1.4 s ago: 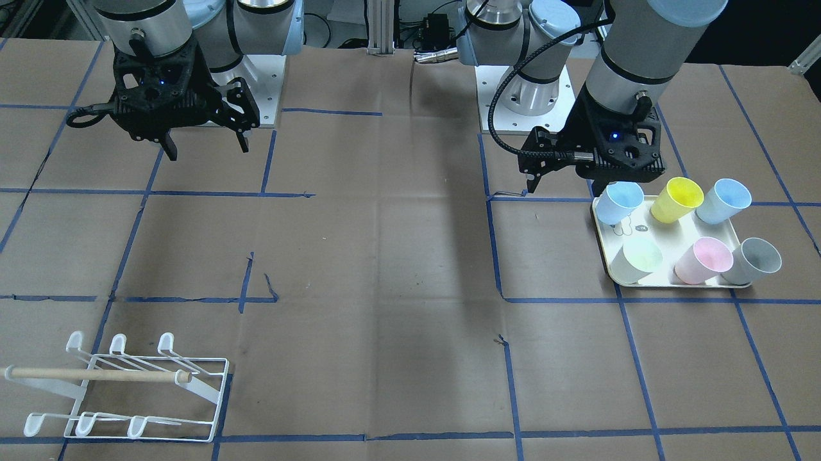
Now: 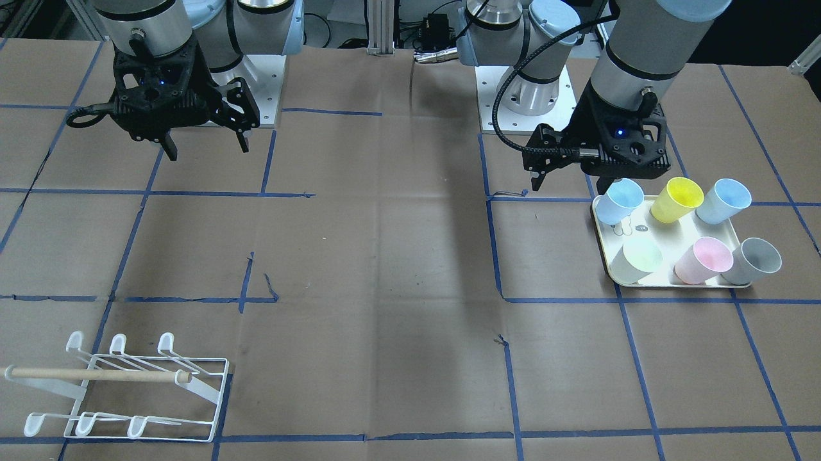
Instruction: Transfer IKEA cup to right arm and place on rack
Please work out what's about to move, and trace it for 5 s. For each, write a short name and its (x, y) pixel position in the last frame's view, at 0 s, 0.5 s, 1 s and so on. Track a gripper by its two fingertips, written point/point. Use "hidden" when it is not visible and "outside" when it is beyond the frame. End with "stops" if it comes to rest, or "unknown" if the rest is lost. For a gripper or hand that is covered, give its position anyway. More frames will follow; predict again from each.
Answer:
pale white cup: (636, 260) (636, 260) (636, 260) (636, 260) (636, 260) (636, 260) (636, 260) (636, 260) (649, 260) (670, 260) (690, 260)
robot's left gripper: (596, 191)/(537, 188) (638, 198)/(580, 194) (699, 199)/(645, 197) (689, 218)/(638, 215) (663, 246)/(617, 244) (646, 251)/(603, 249) (648, 249)/(607, 248) (641, 252)/(613, 252) (635, 255)/(634, 255) (663, 250)/(662, 250) (697, 233)/(695, 233)
robot's right gripper: (244, 148)/(179, 156) (244, 149)/(179, 156) (244, 149)/(180, 157) (245, 150)/(181, 158) (245, 151)/(181, 159) (245, 151)/(182, 159) (246, 151)/(182, 159) (246, 151)/(182, 159) (246, 151)/(182, 159) (253, 168)/(189, 176) (289, 218)/(234, 223)

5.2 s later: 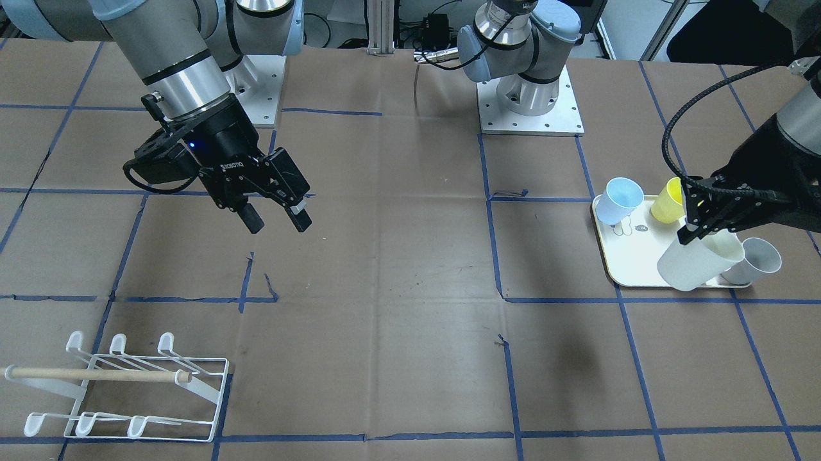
pale white cup: (699, 260) (630, 278) (561, 297) (492, 316) (436, 291) (392, 266) stops
robot's left gripper: (685, 239)/(683, 239) (630, 284)/(629, 283) (560, 297)/(558, 295) (484, 289)/(483, 288) (425, 260)/(424, 258) (393, 238)/(392, 236) stops
robot's right gripper: (303, 226)/(260, 229) (317, 207)/(303, 215) (323, 184)/(323, 194) (325, 183)/(325, 192) (323, 191)/(323, 199) (313, 214)/(315, 218) (328, 220)/(326, 222) (357, 228)/(348, 230) (369, 244)/(359, 244) (379, 258)/(367, 256) (389, 265)/(376, 262)

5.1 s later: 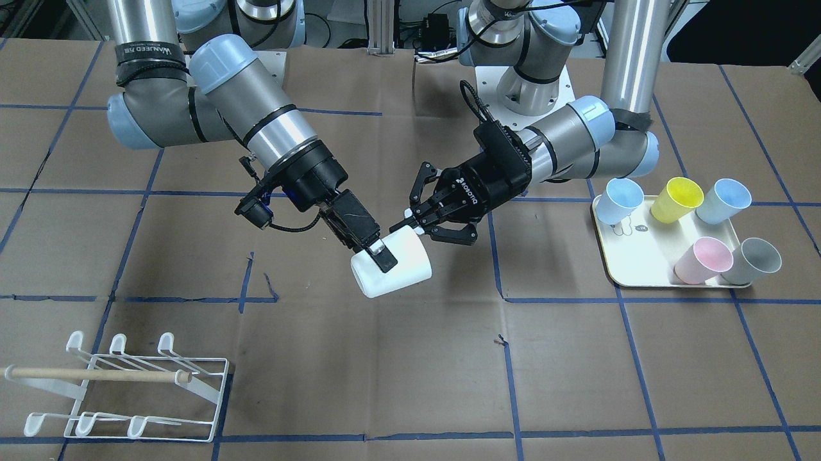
pale white cup: (391, 264) (391, 264) (391, 264) (392, 263) (392, 262) (384, 265) (343, 284) (302, 302) (234, 336) (164, 372) (101, 406)
robot's left gripper: (392, 237)/(391, 235) (391, 236)/(390, 235) (391, 237)/(390, 235) (405, 255)/(393, 238) (425, 268)/(392, 221) (465, 273)/(423, 221) (539, 282)/(493, 230) (593, 342)/(539, 301) (599, 374)/(541, 362) (581, 298)/(524, 296) (581, 198)/(524, 195)
robot's right gripper: (390, 265)/(376, 263) (391, 267)/(378, 264) (394, 269)/(383, 266) (393, 268)/(382, 266) (394, 267)/(383, 265) (395, 268)/(384, 266) (373, 281)/(364, 277) (308, 305)/(297, 306) (259, 324)/(223, 333) (167, 362)/(116, 368) (130, 403)/(70, 410)

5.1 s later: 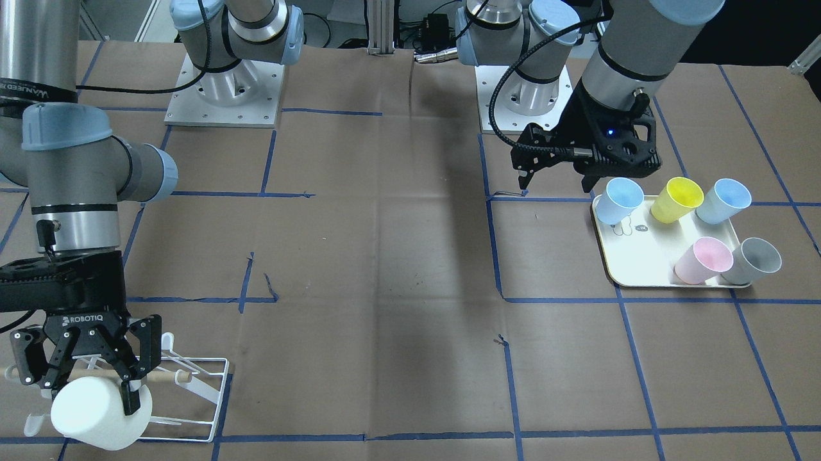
pale white cup: (100, 411) (105, 424) (109, 436) (122, 429) (133, 429) (144, 430) (151, 430) stops
light blue cup: (618, 202) (618, 202) (618, 202) (618, 202) (618, 202) (618, 202) (618, 202) (618, 202) (629, 204) (644, 207) (703, 213)
robot's left gripper: (581, 190)/(524, 188) (597, 176)/(541, 177) (649, 168)/(597, 169) (686, 160)/(640, 158) (662, 176)/(619, 173) (637, 185)/(597, 183) (621, 192)/(583, 191) (621, 192)/(584, 191) (612, 193)/(601, 193) (631, 196)/(630, 196) (684, 197)/(683, 197)
robot's right gripper: (129, 409)/(68, 416) (127, 435)/(66, 443) (136, 439)/(78, 447) (150, 429)/(94, 436) (155, 424)/(93, 433) (158, 418)/(83, 429) (135, 401)/(48, 413) (190, 359)/(101, 379) (275, 311)/(213, 332) (310, 263)/(284, 278) (328, 243)/(325, 253)

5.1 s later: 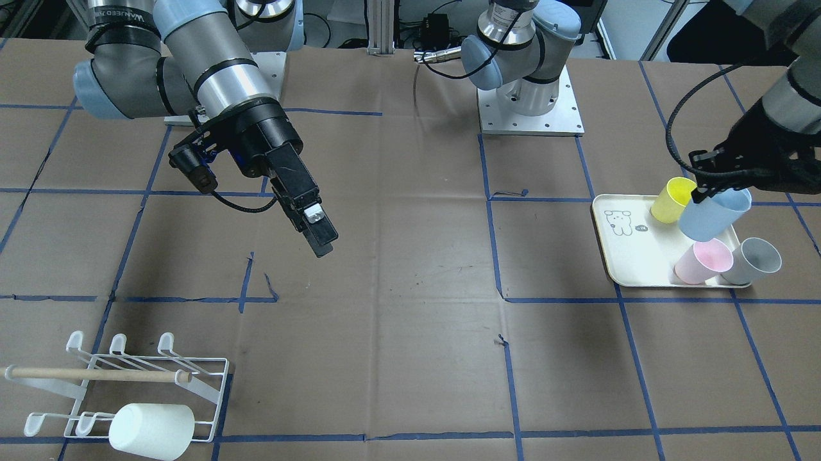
light blue cup: (713, 214) (707, 264) (701, 314) (662, 334) (582, 321) (502, 307) (433, 295) (396, 289) (392, 289) stops
robot's left gripper: (697, 199)/(695, 199) (730, 230)/(729, 230) (705, 286)/(704, 286) (636, 317)/(634, 316) (545, 318)/(544, 317) (492, 278)/(491, 276) (425, 260)/(424, 259) (392, 259)/(391, 258) (391, 259)/(390, 258) stops
robot's right gripper: (329, 241)/(326, 251) (329, 233)/(328, 247) (328, 231)/(327, 246) (327, 230)/(325, 247) (326, 232)/(325, 247) (328, 240)/(327, 253) (326, 242)/(325, 254) (329, 247)/(327, 257) (339, 258)/(336, 266) (359, 272)/(352, 278) (368, 286)/(360, 291)

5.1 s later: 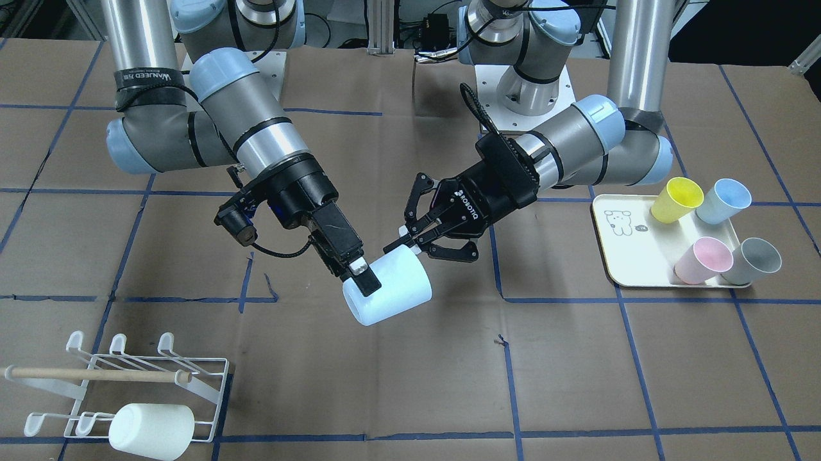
light blue cup: (387, 286) (387, 286) (388, 285) (388, 284) (389, 283) (389, 282) (384, 285) (355, 300) (244, 346) (135, 380) (26, 414)
robot's left gripper: (386, 257)/(385, 255) (386, 256)/(385, 255) (386, 256)/(385, 255) (388, 258)/(385, 253) (402, 274)/(386, 251) (423, 289)/(393, 252) (464, 287)/(418, 231) (534, 267)/(486, 214) (595, 315)/(544, 282) (596, 340)/(545, 332) (594, 283)/(537, 283)
robot's right gripper: (372, 289)/(363, 293) (383, 296)/(373, 299) (391, 296)/(380, 298) (394, 297)/(385, 299) (395, 296)/(385, 299) (394, 296)/(384, 298) (394, 296)/(385, 298) (370, 309)/(360, 313) (253, 354)/(228, 365) (95, 395)/(38, 407) (20, 420)/outside

